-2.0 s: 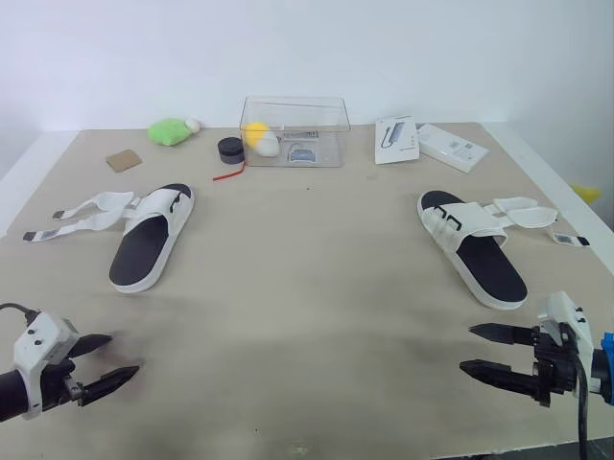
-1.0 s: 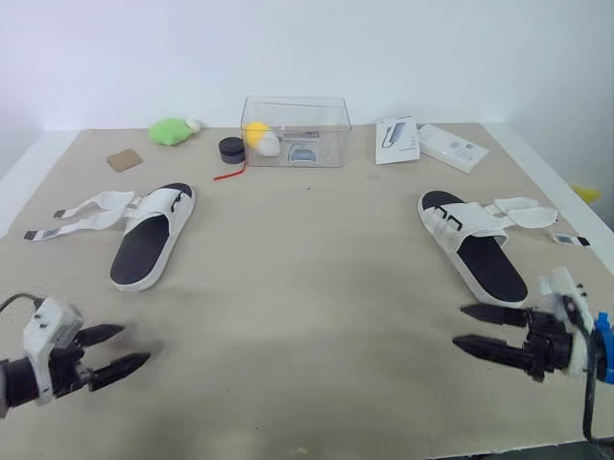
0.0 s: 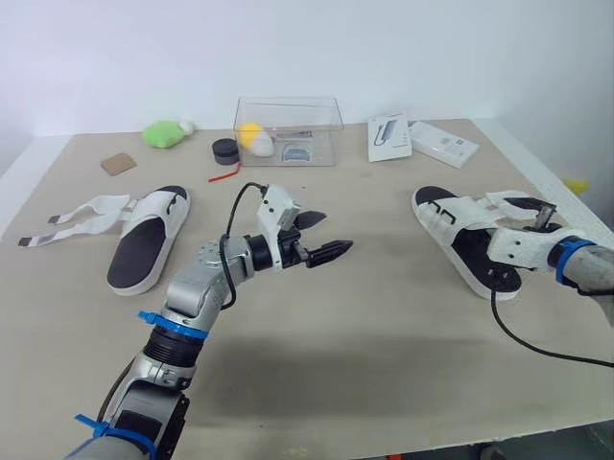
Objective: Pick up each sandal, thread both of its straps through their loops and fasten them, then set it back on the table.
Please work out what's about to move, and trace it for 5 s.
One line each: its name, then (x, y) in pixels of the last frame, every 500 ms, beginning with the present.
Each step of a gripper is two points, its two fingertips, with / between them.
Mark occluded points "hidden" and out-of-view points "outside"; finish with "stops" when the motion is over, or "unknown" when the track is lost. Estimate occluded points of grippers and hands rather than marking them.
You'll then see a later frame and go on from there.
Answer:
white and black strapped sandal: (471, 239) (469, 237) (425, 227) (350, 278) (347, 303) stops
left gripper: (327, 216)/(354, 242) (321, 216)/(349, 241) (285, 217)/(309, 242) (249, 233)/(267, 263) (241, 240)/(259, 271) (248, 247)/(266, 280) (291, 287)/(293, 292) (298, 302)/(299, 307) (296, 301)/(297, 306) stops
right gripper: (503, 199)/(477, 243) (472, 208)/(467, 223) (420, 205)/(420, 212) (350, 261)/(352, 266) (343, 291)/(346, 294) (360, 257)/(369, 296) (406, 194)/(393, 209) (347, 210)/(362, 232) (330, 200)/(343, 225) (335, 203)/(337, 207) (314, 263)/(316, 268)

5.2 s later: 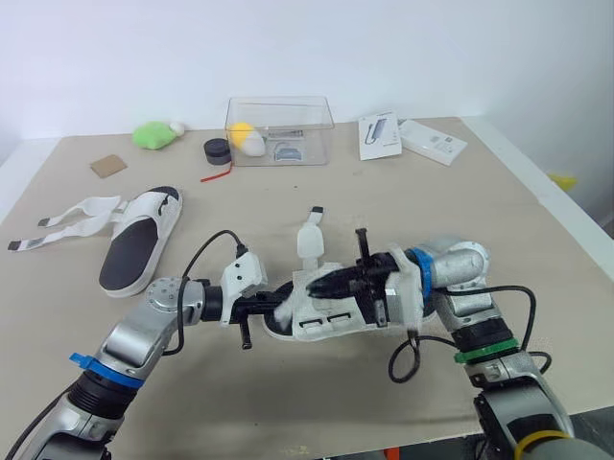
right gripper: (306, 287)/(308, 292) (318, 302)/(332, 347) (333, 327)/(338, 375) (321, 361)/(319, 384) (304, 365)/(304, 368) (323, 334)/(323, 338) (344, 279)/(345, 283) (349, 273)/(350, 276) (354, 269)/(355, 272) (354, 270)/(355, 273) (352, 280)/(353, 283)

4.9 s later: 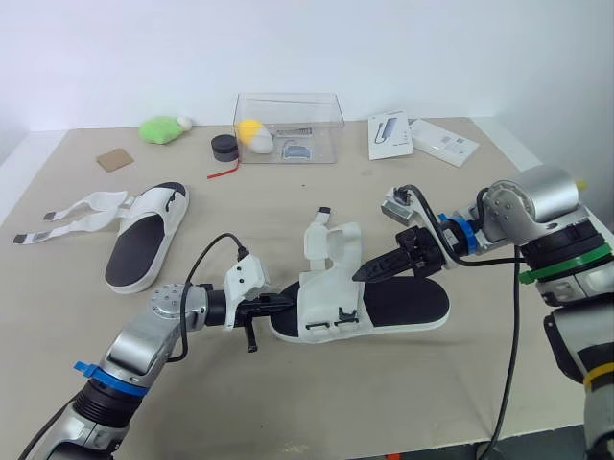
right gripper: (352, 277)/(353, 280) (351, 290)/(352, 293) (350, 309)/(351, 312) (355, 323)/(350, 339) (361, 336)/(348, 367) (350, 363)/(349, 368) (370, 415)/(369, 420) (378, 346)/(390, 408) (372, 362)/(380, 403) (366, 378)/(370, 399) (354, 372)/(355, 375)

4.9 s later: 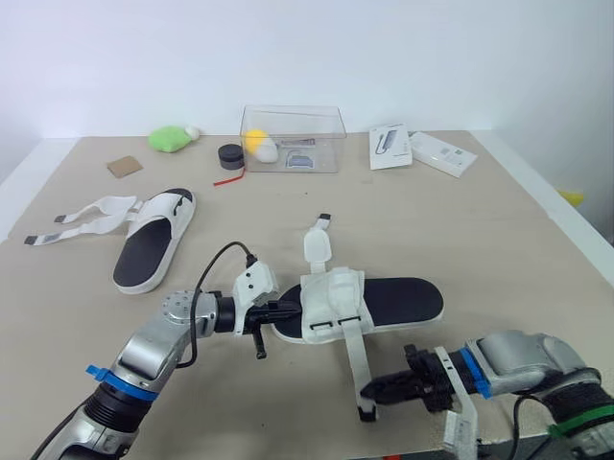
right gripper: (361, 391)/(362, 395) (327, 294)/(328, 298) (326, 251)/(327, 254) (333, 250)/(334, 253) (336, 251)/(337, 254) (345, 249)/(342, 256) (359, 229)/(342, 242) (350, 207)/(330, 218) (327, 210)/(319, 217) (308, 220)/(309, 223) (307, 254)/(306, 258)

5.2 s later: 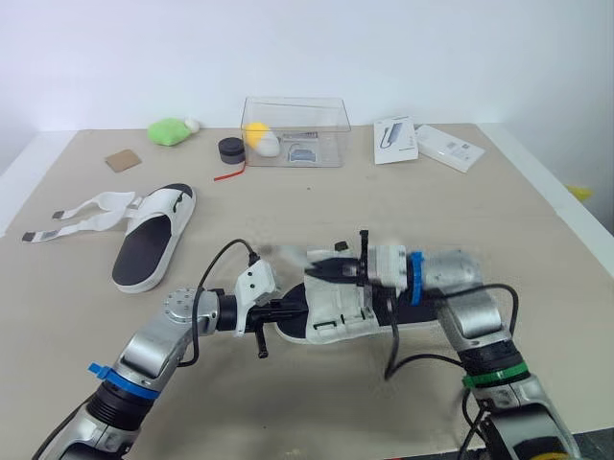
right gripper: (306, 268)/(305, 272) (326, 344)/(329, 348) (362, 334)/(355, 370) (381, 333)/(367, 391) (339, 356)/(332, 392) (326, 328)/(326, 332) (319, 286)/(319, 288) (316, 304)/(316, 307) stops

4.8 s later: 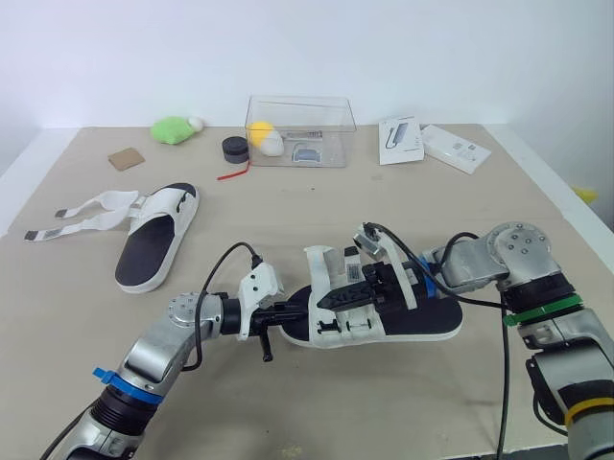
right gripper: (317, 304)/(317, 307) (316, 303)/(316, 306) (318, 306)/(318, 309) (321, 309)/(321, 312) (321, 316)/(321, 319) (321, 323)/(321, 327) (321, 326)/(321, 330) (318, 307)/(318, 311) (330, 311)/(329, 315) (358, 343)/(353, 373) (351, 347)/(339, 384)

